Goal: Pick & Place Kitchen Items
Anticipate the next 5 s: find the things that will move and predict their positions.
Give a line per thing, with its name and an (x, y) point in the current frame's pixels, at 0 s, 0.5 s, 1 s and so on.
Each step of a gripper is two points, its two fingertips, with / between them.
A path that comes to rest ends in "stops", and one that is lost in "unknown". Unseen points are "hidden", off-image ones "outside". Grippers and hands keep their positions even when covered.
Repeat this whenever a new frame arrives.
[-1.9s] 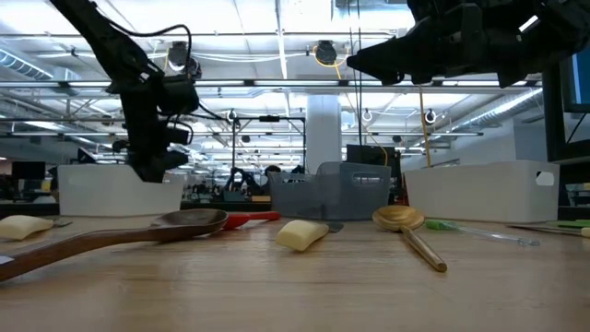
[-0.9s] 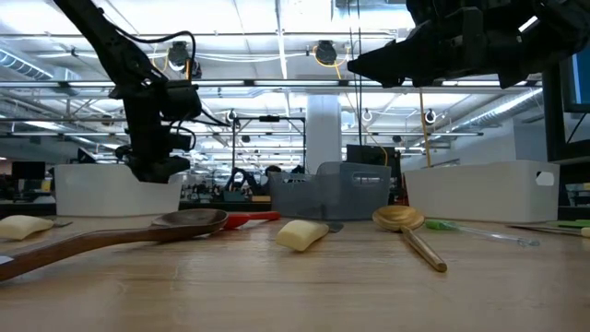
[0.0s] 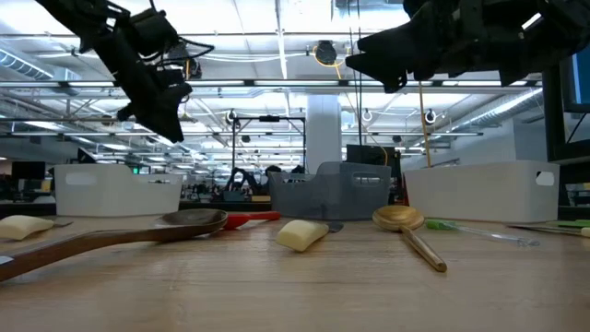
green spatula with clear handle: (576, 224) (576, 224) (576, 224) (576, 224) (576, 224) (576, 224) (576, 224) (576, 221) (574, 210) (557, 179) (489, 113)
robot's left gripper: (177, 142)/(183, 141) (184, 138)/(189, 136) (206, 119)/(210, 117) (222, 97)/(227, 94) stops
robot's right gripper: (358, 44)/(348, 60) (375, 51)/(362, 70) (400, 75)/(391, 98) (470, 120)/(472, 146) (582, 170)/outside outside outside outside outside (565, 184)/(566, 185) (449, 83)/(447, 89)

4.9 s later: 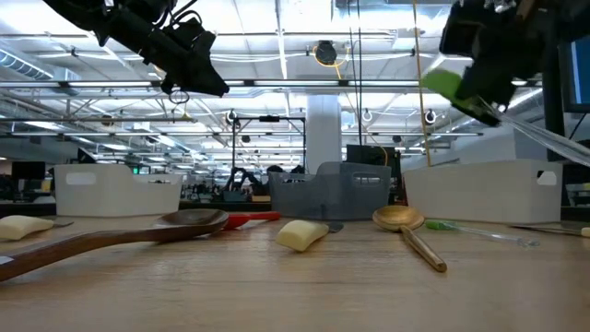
green spatula with clear handle: (505, 118) (423, 93) (339, 60) (323, 63) (317, 55) (312, 48) (306, 41) (305, 55) (287, 81) (222, 89) (164, 133)
robot's left gripper: (224, 93)/(228, 90) (232, 87)/(235, 83) (241, 77)/(243, 71) (274, 79)/(275, 73) (296, 82)/(296, 76) (297, 77)/(297, 71) (296, 79)/(296, 78) (293, 89)/(293, 89) (270, 111)/(270, 111) (203, 113)/(203, 113) (132, 152)/(132, 152)
robot's right gripper: (457, 93)/(456, 98) (399, 62)/(397, 66) (334, 34)/(334, 37) (322, 36)/(323, 39) (318, 27)/(319, 30) (311, 12)/(311, 16) (308, 19)/(309, 24) (303, 48)/(307, 59) (306, 74)/(309, 84) (307, 82)/(310, 92) (307, 83)/(310, 92)

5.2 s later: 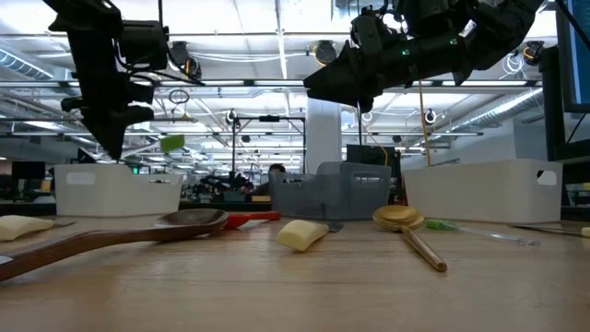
green spatula with clear handle: (140, 150) (126, 160) (112, 169) (105, 175) (101, 179) hidden hidden hidden hidden hidden hidden
white plastic bin: (118, 190) (115, 190) (113, 190) (108, 190) (103, 190) (107, 190) (111, 191) stops
robot's left gripper: (116, 158)/(116, 158) (97, 169)/(97, 169) (80, 187)/(81, 187) (73, 196)/(76, 197) (73, 196)/(75, 197) (82, 196)/(84, 197) (87, 197)/(89, 198) (85, 195)/(94, 199) (114, 177)/(123, 178) (139, 157)/(147, 156) (186, 132)/(191, 130)

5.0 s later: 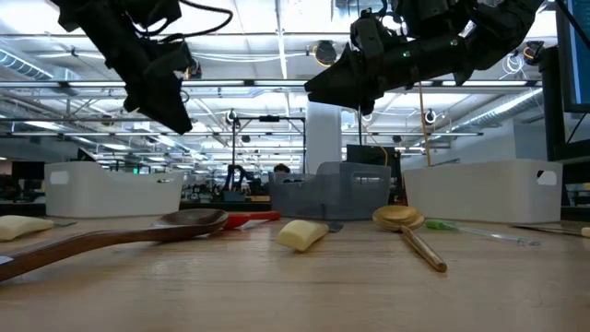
robot's left gripper: (186, 132)/(191, 130) (194, 121)/(198, 117) (199, 114)/(201, 109) stops
robot's right gripper: (308, 87)/(312, 96) (308, 87)/(312, 96) (308, 87)/(312, 96) (308, 87)/(312, 96) (308, 87)/(312, 96) (307, 80)/(310, 90) (305, 70)/(308, 83) (307, 70)/(309, 81) (353, 30)/(346, 47) (374, 43)/(362, 65) (423, 107)/(409, 125)

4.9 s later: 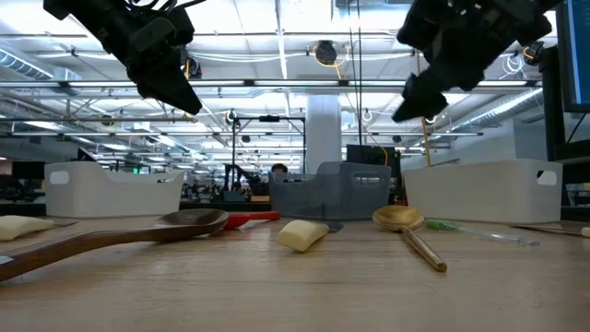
green spatula with clear handle: (478, 232) (478, 232) (478, 232) (478, 232) (478, 232) (477, 231) (494, 216) (511, 202) (479, 170) (409, 139) (353, 132)
robot's right gripper: (410, 95)/(397, 115) (432, 116)/(415, 132) (438, 159)/(437, 172) (415, 143)/(416, 158) (420, 196)/(432, 202) (438, 222)/(450, 223) (476, 253)/(477, 251) (449, 194)/(449, 194) (411, 114)/(411, 115) (371, 73)/(371, 73) (330, 69)/(330, 70)

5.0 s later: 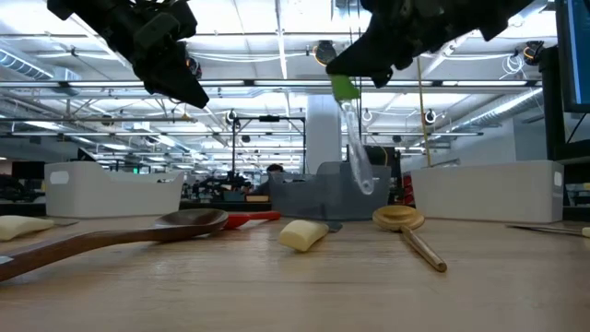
green spatula with clear handle: (353, 132) (345, 140) (339, 135) (316, 101) (312, 95) (286, 114) (285, 118) (279, 107) (273, 91) (270, 85) (271, 86)
robot's left gripper: (206, 106)/(208, 102) (206, 106)/(208, 102) (206, 106)/(208, 102) (206, 106)/(208, 102) (217, 94)/(219, 89) (231, 88)/(232, 81) (270, 111)/(270, 103) (281, 106)/(282, 97) (287, 94)/(288, 85) (286, 94)/(286, 94) (287, 93)/(287, 93)
robot's right gripper: (330, 69)/(330, 70) (323, 76)/(323, 76) (321, 70)/(321, 71) (310, 40)/(310, 41) (309, 34)/(309, 34) (289, 48)/(289, 49) (288, 57)/(288, 58) (288, 54)/(288, 55) (287, 26)/(287, 26) (287, 32)/(287, 33) (289, 66)/(291, 72)

